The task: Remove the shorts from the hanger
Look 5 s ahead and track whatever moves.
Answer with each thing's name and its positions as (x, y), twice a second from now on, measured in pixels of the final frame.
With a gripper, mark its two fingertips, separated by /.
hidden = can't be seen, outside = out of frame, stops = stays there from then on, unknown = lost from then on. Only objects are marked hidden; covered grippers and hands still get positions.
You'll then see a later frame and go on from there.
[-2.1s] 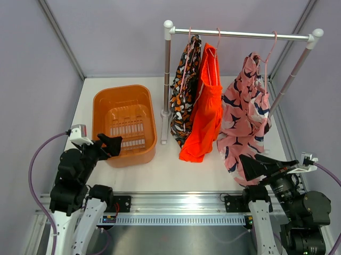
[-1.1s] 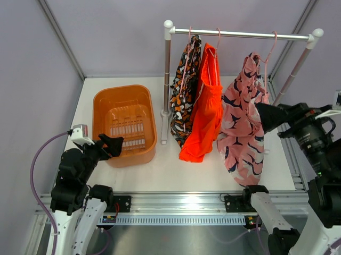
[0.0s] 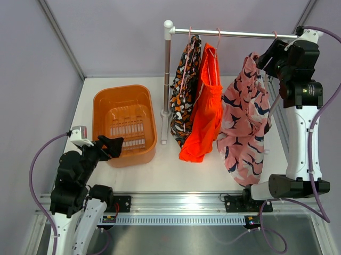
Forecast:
pink patterned shorts: (244, 119) (244, 119) (244, 119) (243, 117) (240, 127) (239, 161) (236, 179) (235, 178) (238, 188) (241, 195) (243, 198)
pink wire hanger: (264, 69) (264, 69) (264, 69) (266, 65) (268, 76) (265, 122) (253, 151) (251, 149) (258, 160) (264, 168) (268, 170)
robot's left gripper: (105, 140)/(122, 137) (105, 139)/(122, 137) (106, 139)/(123, 137) (106, 139)/(123, 137) (106, 139)/(123, 138) (116, 139)/(132, 142) (122, 124)/(136, 132) (166, 120)/(182, 132) (208, 133)/(229, 146) (219, 129)/(241, 139) (216, 134)/(237, 144)
robot's right gripper: (261, 58)/(275, 64) (257, 58)/(270, 61) (262, 58)/(271, 60) (264, 60)/(264, 60) (275, 57)/(275, 57) (263, 109)/(263, 109) (247, 138)/(247, 138) (246, 136)/(246, 136) (251, 144)/(251, 144) (261, 154)/(261, 154) (263, 154)/(263, 154)

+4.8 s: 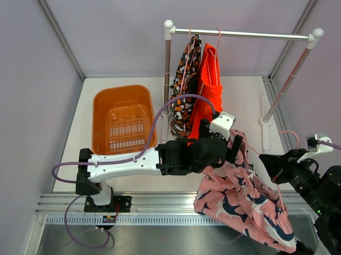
pink patterned shorts: (242, 198) (243, 197) (244, 199) (246, 191) (246, 190) (246, 192) (247, 195) (248, 200) (248, 207) (239, 203) (235, 204)
pink wire hanger: (268, 170) (268, 169) (269, 169) (269, 159) (270, 157) (269, 159) (268, 162) (267, 153) (264, 133) (260, 119) (255, 116)
robot's left gripper: (216, 133)/(237, 144) (223, 132)/(244, 143) (236, 140)/(237, 140) (230, 120)/(230, 120) (232, 116)/(233, 117) (224, 118)/(230, 121) (218, 118)/(218, 118) (233, 142)/(233, 142) (230, 219)/(230, 220) (215, 196)/(215, 196) (219, 234)/(219, 235)
robot's right gripper: (262, 154)/(262, 154) (263, 153)/(263, 153) (264, 152)/(264, 152) (266, 149)/(266, 149) (267, 148)/(267, 148) (266, 149)/(266, 149) (268, 153)/(268, 153) (270, 152)/(270, 152) (266, 119)/(266, 119) (262, 100)/(262, 100) (257, 95)/(257, 95)

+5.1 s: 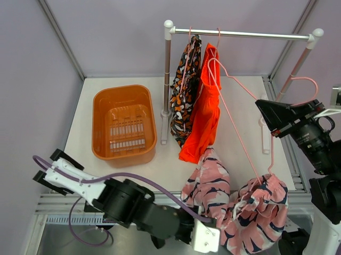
pink patterned shorts: (234, 205) (210, 207) (151, 137) (114, 95) (123, 89) (133, 83) (126, 101) (132, 110) (132, 112) (132, 115) (132, 117)
bright orange shorts: (205, 109) (205, 109) (205, 109) (206, 109) (208, 109) (210, 108) (217, 106) (212, 107) (214, 107) stops
pink wire hanger: (253, 116) (260, 112) (258, 108) (250, 114) (251, 114) (252, 116) (257, 122) (258, 123) (268, 113) (259, 78) (255, 68)
pink wire hanger: (214, 63) (214, 63) (214, 63) (215, 64) (215, 65) (217, 66) (221, 67) (216, 67) stops
robot's left gripper: (212, 226)/(212, 226) (199, 166)/(199, 166) (106, 49)/(106, 49) outside outside (105, 38)/(105, 38) (97, 83)/(98, 83) (113, 118)/(119, 115) (117, 126)/(133, 119) (120, 128)/(136, 124) (117, 132)/(134, 131)
robot's right gripper: (259, 99)/(259, 99) (266, 99)/(266, 99) (259, 86)/(259, 86) (244, 93)/(244, 93) (245, 93)/(245, 93) (249, 98)/(249, 98) (253, 102)/(253, 102) (260, 102)/(260, 102) (272, 92)/(272, 92) (259, 58)/(259, 58) (250, 51)/(250, 51)

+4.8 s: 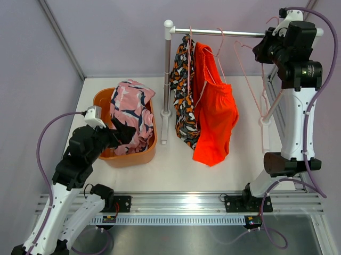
bright orange shorts: (214, 107) (216, 105) (216, 105) (216, 105) (215, 105) (216, 105) (217, 104) (216, 104) (219, 105) (229, 125) (239, 162)
pink wire hanger: (217, 67) (219, 64) (219, 64) (218, 65) (218, 65) (219, 65) (220, 64) (222, 64) (231, 65) (245, 90) (255, 130)
robot's left gripper: (118, 130)/(135, 128) (115, 134)/(133, 135) (114, 137)/(132, 138) (113, 139)/(131, 140) (113, 139)/(131, 141) (114, 139)/(132, 141) (115, 139)/(132, 141) (115, 139)/(133, 141) (115, 139)/(133, 141) (121, 136)/(138, 138) (181, 113)/(201, 123)
robot's right gripper: (256, 50)/(256, 50) (249, 53)/(249, 53) (255, 60)/(259, 60) (260, 61)/(272, 64) (229, 68)/(242, 68) (218, 55)/(231, 55) (214, 53)/(223, 52) (218, 52)/(218, 52) (228, 51)/(228, 51) (240, 73)/(240, 73) (250, 116)/(250, 116)

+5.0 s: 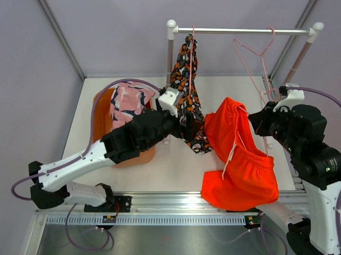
bright orange shorts: (239, 162) (240, 166) (240, 167) (241, 162) (242, 159) (243, 165) (238, 180) (224, 194) (218, 199) stops
pink wire hanger: (255, 130) (255, 134) (256, 135) (255, 133) (254, 131) (253, 131) (247, 114) (247, 94) (251, 94) (251, 101) (251, 103)
robot's left gripper: (182, 113)/(201, 123) (222, 115)/(242, 126) (228, 118)/(241, 125) (231, 114)/(231, 114) (217, 98)/(217, 98) (218, 113)/(218, 113) (234, 145)/(234, 146) (236, 184)/(236, 184) (212, 161)/(221, 181) (204, 188)/(212, 209) (205, 197)/(214, 216)
robot's right gripper: (250, 116)/(250, 116) (249, 121)/(249, 121) (250, 120)/(250, 120) (250, 120)/(250, 120) (250, 120)/(250, 120) (251, 119)/(251, 119) (244, 95)/(244, 95) (249, 62)/(249, 62) (251, 71)/(251, 71) (254, 76)/(254, 76) (252, 81)/(252, 81)

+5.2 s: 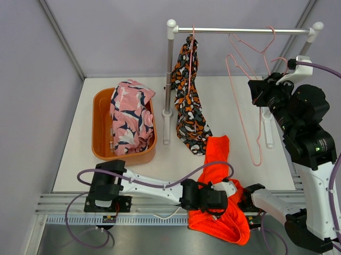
bright orange shorts: (218, 199) (197, 165) (117, 103) (128, 103) (129, 117) (129, 119) stops
pink wire hanger: (250, 104) (253, 103) (252, 98) (254, 100) (254, 101) (246, 96) (244, 81) (242, 71) (238, 69) (236, 70) (231, 66)
robot's left gripper: (206, 199)/(206, 199) (168, 119)/(168, 119) (103, 21)/(103, 21) (111, 42)/(111, 42) (121, 114)/(121, 113) (124, 120)/(139, 114) (115, 118)/(133, 118) (110, 134)/(128, 136) (111, 139)/(129, 141) stops
robot's right gripper: (252, 81)/(252, 81) (255, 80)/(255, 80) (253, 74)/(253, 74) (255, 77)/(255, 77) (252, 79)/(252, 79) (237, 76)/(237, 76) (237, 61)/(237, 61) (237, 49)/(237, 49) (229, 53)/(229, 53) (228, 54)/(236, 54) (237, 56)/(249, 57)

